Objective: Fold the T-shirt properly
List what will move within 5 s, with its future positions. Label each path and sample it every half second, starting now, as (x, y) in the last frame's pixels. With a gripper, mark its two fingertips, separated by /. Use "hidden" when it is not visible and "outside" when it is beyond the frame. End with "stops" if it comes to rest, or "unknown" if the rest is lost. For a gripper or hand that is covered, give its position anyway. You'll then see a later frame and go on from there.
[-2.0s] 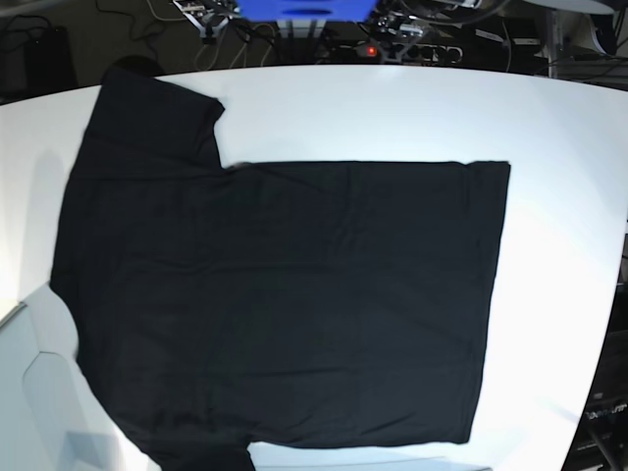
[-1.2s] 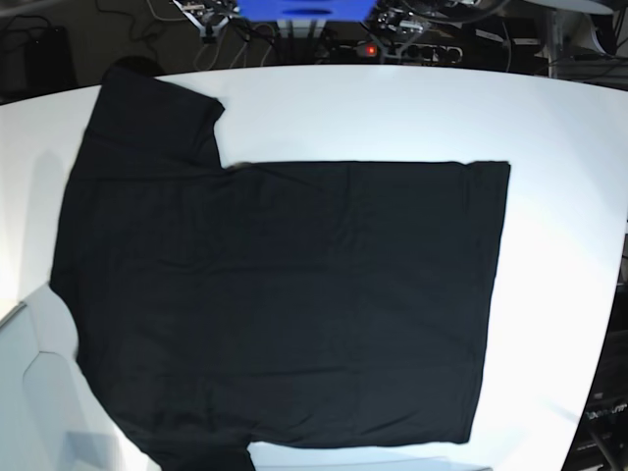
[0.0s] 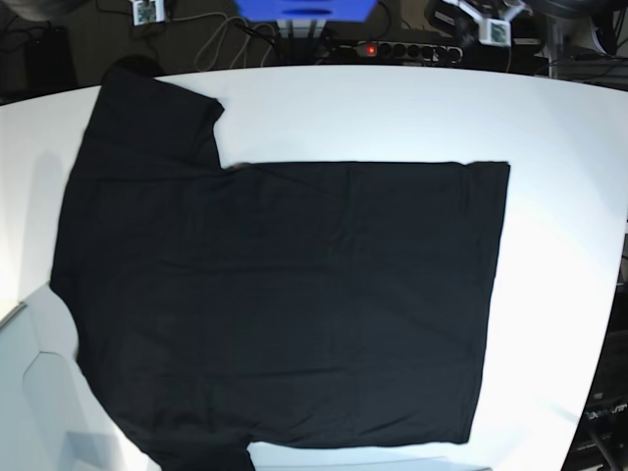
black T-shirt: (265, 287) (265, 287) (265, 287) (265, 287) (265, 287) (265, 287) (267, 284) (269, 282) (272, 280) (274, 277) (280, 273)
robot's left gripper: (459, 41)/(459, 41) (509, 122)/(506, 122) (527, 168)/(508, 171) (536, 170)/(502, 183) (510, 170)/(478, 180) (495, 171)/(489, 173) (500, 165)/(499, 165) (502, 163)/(501, 163) (502, 162)/(501, 162) (518, 160)/(518, 161) (519, 162)/(518, 162)
robot's right gripper: (172, 18)/(170, 18) (147, 79)/(145, 79) (147, 99)/(122, 100) (137, 107)/(112, 109) (139, 107)/(115, 109) (138, 107)/(114, 109) (116, 124)/(92, 125) (104, 124)/(82, 124) (117, 126)/(99, 127) (96, 126)/(95, 127) (98, 139)/(96, 140)

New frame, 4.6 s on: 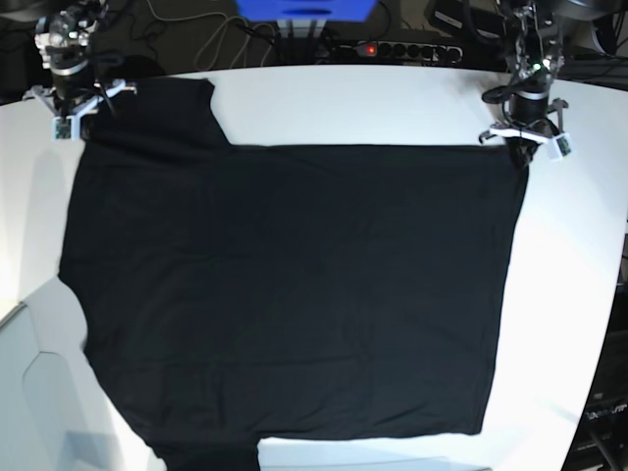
black T-shirt: (275, 277) (281, 272) (285, 282) (286, 312) (290, 326) (291, 330) stops
robot's left gripper: (519, 160)/(518, 161) (527, 162)/(526, 163) (539, 159)/(538, 159) (552, 228)/(551, 228) (544, 275)/(543, 275) (522, 280)/(522, 280) (526, 286)/(525, 287) (527, 286)/(526, 286) (529, 297)/(528, 298) (542, 296)/(531, 306) (536, 261)/(523, 271)
robot's right gripper: (90, 134)/(89, 134) (97, 141)/(95, 141) (94, 151)/(92, 151) (89, 246)/(87, 246) (99, 311)/(98, 312) (121, 351)/(120, 351) (118, 364)/(116, 364) (132, 372)/(130, 372) (131, 371)/(129, 372) (135, 367)/(111, 370) (125, 325)/(102, 330)

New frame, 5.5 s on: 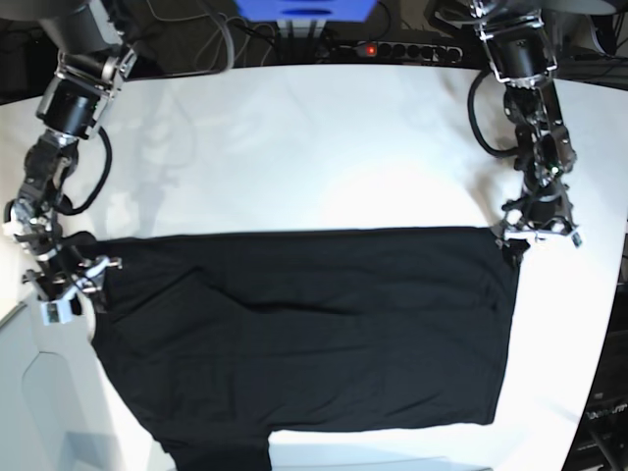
black T-shirt: (291, 332) (291, 332) (291, 332) (291, 332) (282, 321) (282, 313) (286, 307) (289, 300) (291, 269) (292, 237) (291, 220)
robot's left gripper: (539, 241)/(512, 262) (519, 243)/(507, 251) (509, 247)/(507, 248) (509, 247)/(507, 248) (509, 242)/(508, 243) (527, 207)/(526, 208) (542, 169)/(541, 170) (566, 237)/(565, 238) (552, 198)/(551, 199) (541, 147)/(540, 147) (530, 108)/(528, 108)
robot's right gripper: (109, 309)/(85, 312) (96, 301)/(72, 303) (85, 274)/(63, 271) (92, 260)/(72, 257) (73, 239)/(70, 239) (66, 207)/(62, 208) (51, 193)/(46, 194) (27, 289)/(22, 289) (44, 223)/(39, 224) (60, 146)/(56, 147) (61, 128)/(57, 129)

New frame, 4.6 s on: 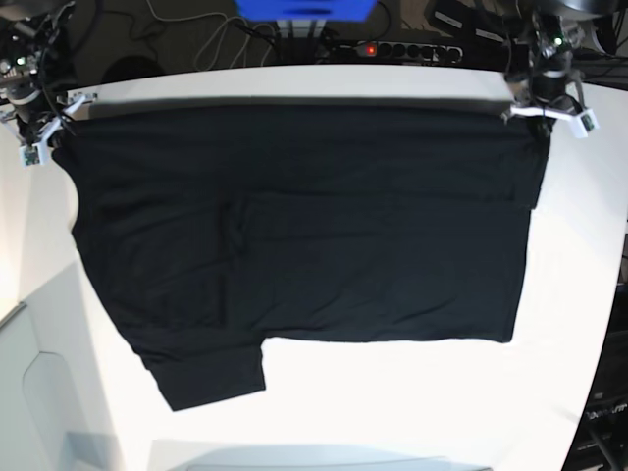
black T-shirt: (292, 231) (291, 218) (290, 210) stops
robot's left gripper: (539, 137)/(538, 138) (530, 108)/(529, 108) (537, 94)/(521, 103) (577, 130)/(554, 148) (587, 232)/(564, 254) (557, 295)/(531, 312) (540, 299)/(514, 314) (527, 299)/(499, 312) (523, 294)/(497, 305) (511, 298)/(509, 299) (517, 306)/(515, 307)
robot's right gripper: (61, 144)/(56, 145) (61, 125)/(57, 126) (66, 123)/(51, 126) (44, 171)/(28, 172) (109, 305)/(85, 309) (138, 345)/(116, 343) (140, 326)/(120, 323) (131, 322)/(129, 322) (132, 322)/(129, 322) (131, 322)/(129, 322) (115, 326)/(112, 326)

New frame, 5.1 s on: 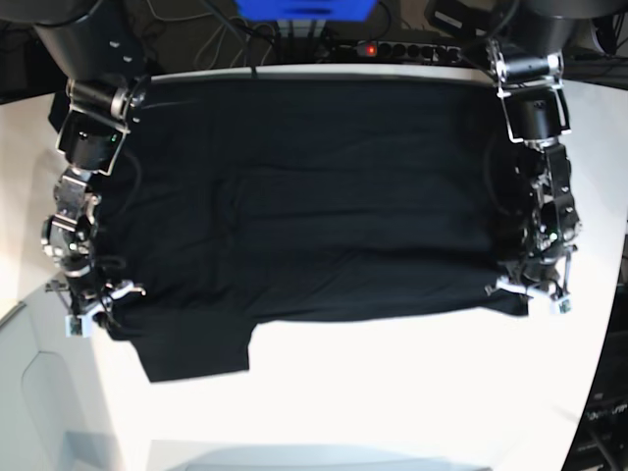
black T-shirt: (292, 205) (295, 192) (296, 177) (296, 166) stops
robot's left gripper: (522, 299)/(521, 299) (523, 282)/(521, 283) (540, 243)/(538, 244) (532, 221)/(531, 222) (525, 213)/(524, 213) (557, 201)/(531, 214) (550, 222)/(524, 235) (535, 230)/(511, 242) (524, 236)/(523, 237) (526, 236)/(524, 236) (525, 230)/(524, 230)
robot's right gripper: (113, 326)/(110, 326) (108, 304)/(105, 304) (94, 269)/(91, 269) (93, 229)/(90, 229) (103, 226)/(81, 231) (105, 230)/(79, 235) (105, 231)/(79, 236) (109, 236)/(83, 241) (106, 262)/(79, 267) (141, 264)/(117, 269) (140, 274)/(117, 278)

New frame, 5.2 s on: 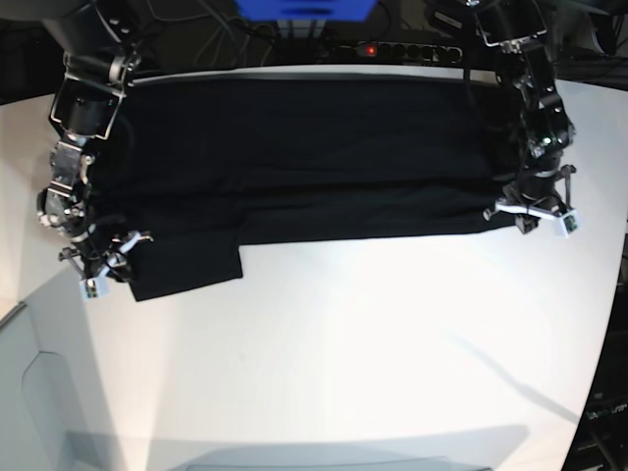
black T-shirt: (295, 166) (294, 167) (297, 162) (298, 158) (298, 155) stops
robot's left gripper: (525, 230)/(524, 231) (527, 232)/(526, 233) (535, 222)/(534, 222) (549, 212)/(547, 213) (549, 209)/(547, 210) (549, 209)/(547, 210) (550, 185)/(548, 185) (545, 164)/(544, 165) stops
robot's right gripper: (136, 275)/(128, 277) (126, 285)/(125, 286) (115, 224)/(114, 225) (88, 176)/(86, 177) (84, 136)/(82, 136) (87, 105)/(85, 106) (87, 113)/(86, 114) (83, 149)/(81, 150) (88, 146)/(86, 146) (78, 164)/(56, 166) (136, 157)/(113, 164)

